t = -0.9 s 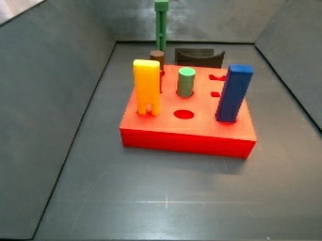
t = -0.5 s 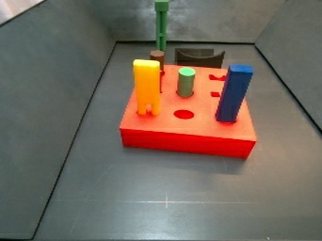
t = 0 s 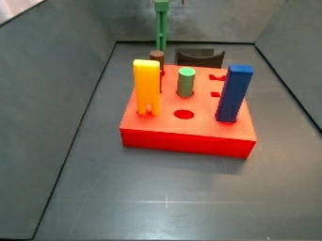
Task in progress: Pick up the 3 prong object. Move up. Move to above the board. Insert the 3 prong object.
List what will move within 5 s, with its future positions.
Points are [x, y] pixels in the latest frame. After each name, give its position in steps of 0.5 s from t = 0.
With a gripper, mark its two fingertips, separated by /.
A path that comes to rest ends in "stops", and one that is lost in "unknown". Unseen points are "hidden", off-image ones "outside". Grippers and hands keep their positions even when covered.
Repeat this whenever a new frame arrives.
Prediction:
green three-prong peg: [161, 26] [161, 26] [163, 25] [165, 24] [165, 25] [166, 13] [166, 3] [166, 0] [165, 0] [162, 0] [159, 1]
gripper: [182, 4]/[154, 4] [179, 10]/[153, 10] [178, 15]/[152, 14] [172, 13]/[161, 13] [172, 15]/[161, 15] [174, 1]/[162, 2] outside outside outside outside outside

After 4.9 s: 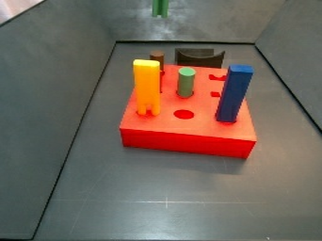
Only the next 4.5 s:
green three-prong peg: [160, 1] [153, 2] [156, 3] [159, 5] [176, 7] [192, 11] [202, 17] [200, 25] [195, 32] [194, 39]
gripper: outside outside outside outside outside outside outside [213, 3]/outside [196, 19]/[188, 14] [202, 27]/[193, 21]

